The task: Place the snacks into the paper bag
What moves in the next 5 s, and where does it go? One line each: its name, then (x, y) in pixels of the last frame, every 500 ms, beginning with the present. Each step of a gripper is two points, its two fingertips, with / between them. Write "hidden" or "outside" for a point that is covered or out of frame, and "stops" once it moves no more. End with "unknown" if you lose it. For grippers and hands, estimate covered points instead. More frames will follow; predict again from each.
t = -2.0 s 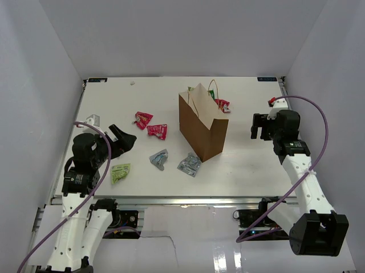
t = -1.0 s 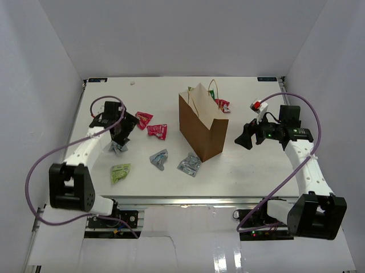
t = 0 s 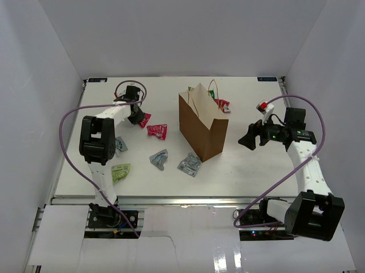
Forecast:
red snack packet: (143, 119) (150, 94) (181, 89) (212, 89) (212, 94) hidden hidden hidden hidden hidden hidden
red snack packet: (222, 106) (222, 106) (222, 106) (222, 106) (222, 106) (222, 106) (222, 106) (222, 106) (222, 106) (230, 109) (237, 91)
robot's left gripper: (138, 122)/(140, 121) (145, 99)/(147, 98) (181, 86)/(184, 85) (203, 94)/(206, 94) (202, 98)/(205, 99) (195, 101)/(208, 104) (194, 93)/(212, 98) (141, 117)/(158, 115) (144, 136)/(161, 133) (146, 150)/(163, 146) (146, 170)/(163, 166)
robot's right gripper: (239, 141)/(250, 132) (239, 141)/(249, 128) (238, 143)/(247, 129) (238, 143)/(248, 129) (239, 143)/(249, 129) (239, 137)/(250, 125) (237, 115)/(252, 114) (222, 103)/(235, 105) (218, 106)/(229, 107) (231, 110)/(234, 111) (247, 90)/(250, 88)

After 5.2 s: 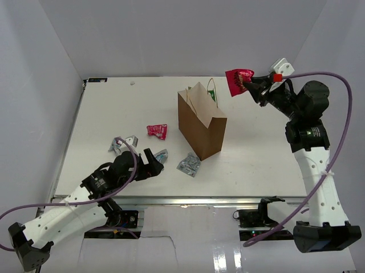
red snack packet: (238, 81) (216, 91) (205, 101) (206, 111) hidden hidden hidden hidden hidden hidden hidden
silver-blue snack packet: (159, 159) (159, 159) (159, 159) (159, 159) hidden (159, 159) (161, 158) (177, 126) (208, 99) (209, 110) hidden
robot's left gripper: (146, 169)/(162, 166) (146, 170)/(162, 166) (145, 172)/(161, 168) (147, 169)/(165, 167) (151, 161)/(169, 166) (154, 152)/(167, 159) (159, 159)/(163, 161) (175, 124)/(179, 126) (211, 89)/(216, 91) (206, 97)/(215, 100) (199, 90)/(216, 95)
robot's right gripper: (243, 82)/(247, 78) (208, 93)/(210, 88) (211, 98)/(214, 95) (208, 108)/(214, 100) (216, 104)/(230, 88) (238, 123)/(252, 111) (238, 132)/(251, 122) (236, 135)/(248, 124) (236, 137)/(247, 128) (236, 135)/(247, 127) (223, 101)/(234, 101)

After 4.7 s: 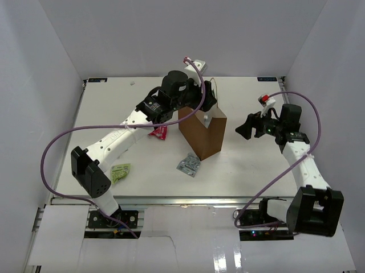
green and yellow candy bag: hidden hidden (202, 95) (217, 99) (234, 83) (237, 61) (211, 72) (206, 86) (205, 104) (204, 117) (204, 117)
robot's left gripper: (203, 95)/(216, 100) (191, 87)/(208, 93) (149, 110)/(166, 109) (151, 127)/(168, 125) (150, 144)/(166, 143) (145, 154)/(159, 153) (147, 158)/(161, 158) (147, 159)/(160, 158) (147, 161)/(161, 153) (144, 143)/(154, 127) (150, 136)/(157, 123)
robot's right gripper: (236, 129)/(247, 124) (216, 98)/(226, 100) (205, 100)/(214, 102) (212, 102)/(212, 102) (242, 88)/(243, 88) (246, 59)/(246, 59) (223, 70)/(223, 70) (215, 85)/(216, 84) (210, 99)/(216, 94) (219, 92)/(235, 76) (234, 131)/(248, 118)

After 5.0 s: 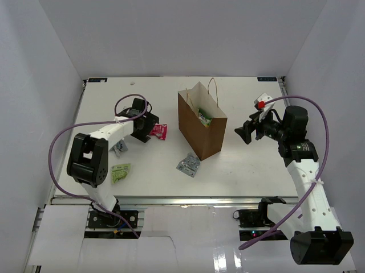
red snack packet: (157, 131) (159, 128) (159, 129) (155, 116) (164, 86) (186, 70) (198, 75) hidden hidden hidden hidden
robot's left gripper: (149, 137)/(157, 123) (154, 135)/(157, 130) (152, 132)/(152, 132) (150, 125)/(150, 125) (149, 88)/(149, 88) (186, 72)/(186, 72) (190, 76)/(190, 76) (188, 86)/(193, 83) (179, 76)/(193, 74) (121, 122)/(138, 120) (113, 151)/(128, 145)
robot's right gripper: (235, 129)/(249, 116) (231, 144)/(241, 127) (229, 159)/(233, 138) (226, 163)/(227, 142) (225, 158)/(227, 137) (226, 159)/(228, 138) (226, 160)/(229, 139) (226, 160)/(228, 139) (217, 181)/(208, 161) (197, 176)/(183, 162) (192, 172)/(181, 160)

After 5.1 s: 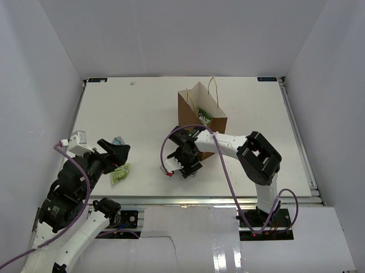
silver snack packet: (189, 165) (187, 168) (181, 153) (180, 118) (193, 99) (199, 106) (201, 116) hidden hidden hidden hidden
light green snack packet: (120, 172) (120, 172) (120, 172) (120, 172) (120, 172) (120, 172) (120, 172) (120, 172) (120, 172) (122, 166) (136, 146)
robot's left gripper: (113, 152)/(128, 145) (118, 154)/(133, 146) (122, 160)/(137, 150) (124, 161)/(138, 150) (124, 160)/(138, 150) (125, 161)/(138, 149) (122, 162)/(134, 146) (117, 175)/(127, 158) (121, 185)/(123, 167) (119, 172)/(118, 168) (124, 134)/(124, 132)
robot's right gripper: (192, 171)/(182, 160) (187, 170)/(186, 169) (179, 162)/(179, 162) (196, 70)/(196, 69) (199, 81)/(199, 81) (201, 101)/(206, 93) (213, 91)/(224, 74) (236, 128)/(248, 116) (235, 130)/(247, 118) stops

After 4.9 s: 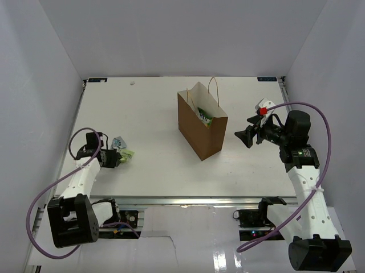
light green snack packet: (124, 155) (166, 122) (207, 90) (206, 95) hidden hidden hidden hidden hidden hidden hidden
silver-blue snack packet: (118, 146) (118, 146) (118, 146) (118, 146) (118, 146) (118, 146) (118, 145) (121, 133) (176, 81) hidden hidden
robot's left gripper: (121, 160)/(121, 158) (173, 86)/(174, 85) (203, 86)/(205, 86) (194, 93)/(207, 90) (128, 97)/(140, 84) (110, 149)/(116, 132) (110, 152)/(119, 141) (121, 133)/(122, 133) (177, 67)/(178, 67) (206, 89)/(207, 89) (199, 81)/(213, 81)

